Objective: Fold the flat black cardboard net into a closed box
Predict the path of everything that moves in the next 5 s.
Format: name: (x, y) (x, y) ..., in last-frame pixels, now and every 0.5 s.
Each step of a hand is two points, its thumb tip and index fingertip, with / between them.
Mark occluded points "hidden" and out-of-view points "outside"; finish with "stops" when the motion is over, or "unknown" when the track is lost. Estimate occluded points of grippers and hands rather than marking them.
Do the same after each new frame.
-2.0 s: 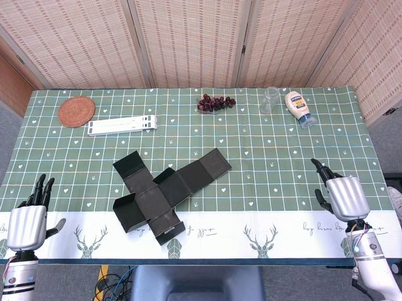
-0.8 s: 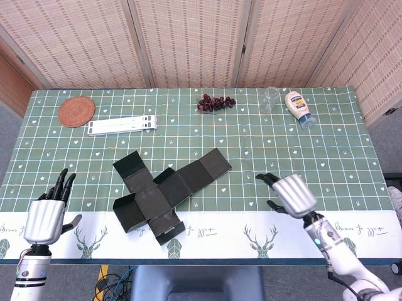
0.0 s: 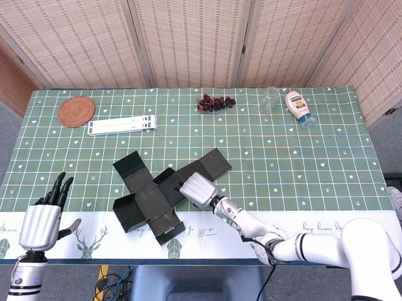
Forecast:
black cardboard box net: (165, 193) (165, 193) (171, 195) (188, 204) (190, 204) (190, 204) (190, 204) (190, 204) (189, 201) (192, 187) (190, 189)
left robot hand: (80, 219)/(72, 177) (80, 220)/(72, 178) (80, 221)/(72, 179) (82, 222)/(75, 180) (83, 223)/(76, 181) (84, 223)/(78, 182) (83, 225)/(76, 183) (82, 226)/(74, 184) (84, 222)/(79, 182) (94, 203)/(100, 174) (118, 200)/(132, 167)
right robot hand: (193, 204)/(175, 187) (190, 204)/(178, 191) (198, 206)/(185, 192) (214, 212)/(200, 195) (220, 200)/(202, 177) (219, 199)/(205, 178) (217, 198)/(202, 180) (215, 198)/(201, 181) (217, 196)/(202, 179) (222, 188)/(209, 167) (221, 189)/(207, 168)

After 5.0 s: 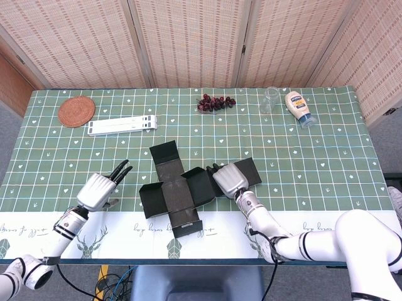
black cardboard box net: (190, 189) (187, 189) (182, 192) (179, 194) (179, 197) (177, 200) (175, 201) (171, 203) stops
left robot hand: (118, 200)/(132, 167) (134, 201)/(145, 166) (145, 209)/(148, 167) (153, 214)/(153, 171) (157, 218)/(158, 175) (158, 223)/(160, 181) (159, 227)/(163, 186) (160, 230)/(165, 190) (161, 232)/(162, 193) (162, 233)/(160, 197) (161, 231)/(158, 197)
right robot hand: (221, 189)/(207, 168) (218, 190)/(204, 169) (207, 189)/(193, 169) (197, 189)/(183, 173) (191, 193)/(175, 178) (187, 196)/(171, 183) (183, 198)/(167, 186) (179, 200)/(164, 187) (177, 201)/(163, 189) (176, 201)/(165, 191) (178, 200)/(163, 188)

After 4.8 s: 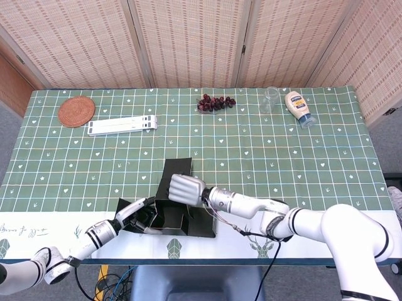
black cardboard box net: (170, 206) (168, 201) (160, 191) (154, 183) (150, 176) (150, 172) (150, 176) (153, 183) (159, 188) stops
left robot hand: (162, 232)/(158, 198) (159, 230)/(157, 195) (151, 222)/(148, 187) (146, 212)/(141, 177) (141, 203)/(136, 169) (139, 198)/(135, 164) (139, 203)/(136, 169) (146, 212)/(143, 178) (153, 219)/(151, 184) (156, 222)/(154, 187) (156, 223)/(155, 187)
right robot hand: (176, 201)/(166, 191) (182, 198)/(157, 182) (203, 189)/(176, 167) (212, 198)/(186, 173) (215, 205)/(192, 177) (201, 207)/(179, 179) (192, 207)/(167, 182) (186, 207)/(162, 185) (180, 212)/(156, 194) (174, 215)/(151, 200) (171, 217)/(153, 204)

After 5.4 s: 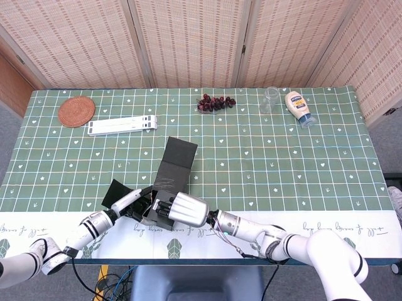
black cardboard box net: (162, 189) (163, 189) (165, 189) (166, 189) (165, 188) (166, 187) (166, 186) (165, 186) (159, 185) (155, 184) (155, 184)
left robot hand: (156, 223)/(155, 187) (156, 224)/(155, 187) (157, 224)/(157, 186) (158, 224)/(158, 186) (158, 223)/(157, 186) (159, 221)/(157, 183) (157, 220)/(157, 180) (153, 218)/(154, 176) (146, 215)/(146, 172) (141, 212)/(139, 168) (140, 211)/(138, 167)
right robot hand: (170, 219)/(155, 208) (171, 220)/(158, 212) (172, 222)/(161, 215) (173, 224)/(163, 218) (173, 223)/(164, 217) (178, 218)/(163, 209) (192, 211)/(172, 196) (201, 204)/(181, 186) (193, 197)/(174, 178) (194, 207)/(180, 175) (188, 220)/(181, 180)

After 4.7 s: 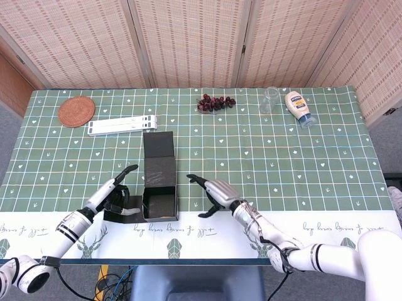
black cardboard box net: (155, 184) (155, 184) (153, 184) (167, 165) (175, 158) (171, 166) (171, 169) (171, 171) (175, 173) (174, 176) (175, 177)
left robot hand: (140, 211)/(138, 166) (140, 212)/(138, 167) (137, 211)/(135, 167) (122, 199)/(111, 153) (120, 190)/(104, 147) (129, 192)/(119, 145) (143, 194)/(134, 147) (151, 199)/(155, 169) (158, 206)/(165, 185) (160, 211)/(169, 196) (161, 214)/(171, 199)
right robot hand: (199, 216)/(187, 176) (182, 223)/(177, 183) (171, 219)/(175, 181) (180, 202)/(192, 168) (185, 197)/(201, 165) (181, 205)/(196, 173) (178, 210)/(190, 176) (180, 210)/(190, 177) (184, 212)/(191, 179) (186, 214)/(192, 181) (188, 217)/(192, 184)

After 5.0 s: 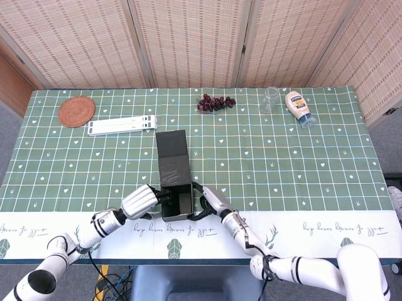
black cardboard box net: (175, 177) (175, 179) (176, 177) (180, 170) (177, 171) (178, 172) (178, 172) (178, 172) (179, 171) (182, 171) (184, 186)
left robot hand: (161, 214)/(171, 199) (163, 217)/(175, 203) (161, 214)/(171, 201) (156, 209)/(166, 183) (150, 204)/(152, 169) (147, 207)/(141, 165) (153, 211)/(148, 170) (163, 215)/(159, 175) (168, 212)/(163, 175) (170, 213)/(165, 177) (171, 216)/(170, 180)
right robot hand: (188, 217)/(192, 184) (188, 218)/(193, 184) (187, 217)/(193, 183) (190, 209)/(197, 176) (188, 213)/(194, 175) (196, 215)/(196, 175) (209, 198)/(212, 152) (218, 194)/(224, 147) (222, 193)/(229, 148) (216, 191)/(223, 149) (199, 186)/(206, 146)

